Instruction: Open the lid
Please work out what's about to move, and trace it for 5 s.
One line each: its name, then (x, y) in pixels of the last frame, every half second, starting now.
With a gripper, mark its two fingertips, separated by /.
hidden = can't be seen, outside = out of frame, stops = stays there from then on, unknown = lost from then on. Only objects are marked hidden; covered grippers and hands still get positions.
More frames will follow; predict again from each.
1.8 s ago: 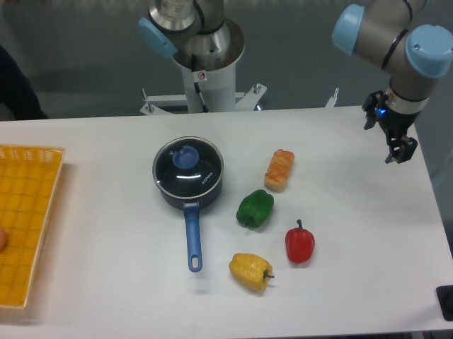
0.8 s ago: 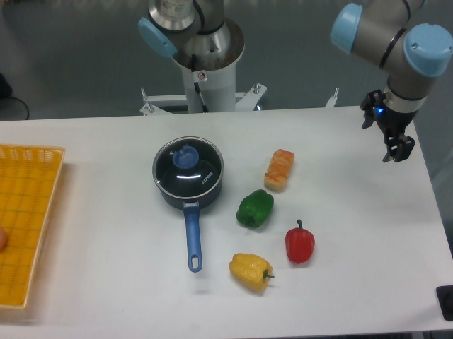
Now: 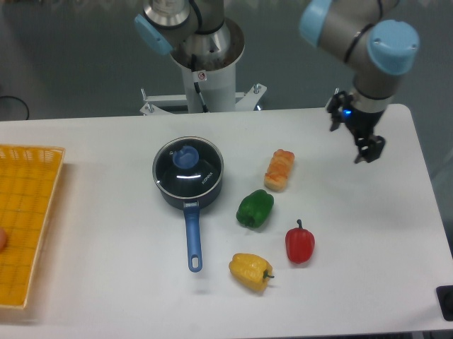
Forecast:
gripper: (356, 160)/(333, 131) (298, 169)/(274, 140) (244, 186)/(227, 153) (225, 181)/(209, 150) (213, 172)/(197, 142) (210, 166)/(195, 137) (200, 157)/(183, 129) (200, 158)/(183, 130) (202, 159)/(185, 131) (198, 167)/(182, 139) (198, 171)/(182, 142)

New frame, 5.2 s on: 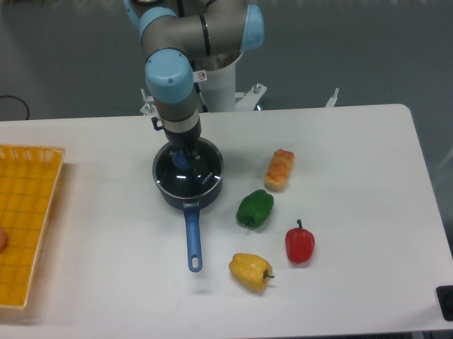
glass lid with blue knob: (188, 167) (188, 167) (188, 167) (188, 167) (188, 168) (189, 169) (189, 170) (190, 170) (193, 169) (209, 164) (238, 159)
gripper: (199, 172)/(182, 143) (199, 172)/(183, 143) (199, 174)/(183, 145) (198, 175)/(183, 148) (197, 174)/(184, 150) (196, 174)/(184, 152) (195, 173)/(185, 154) (195, 173)/(185, 154) (198, 172)/(188, 153) (214, 165)/(203, 146) (246, 160)/(233, 141)

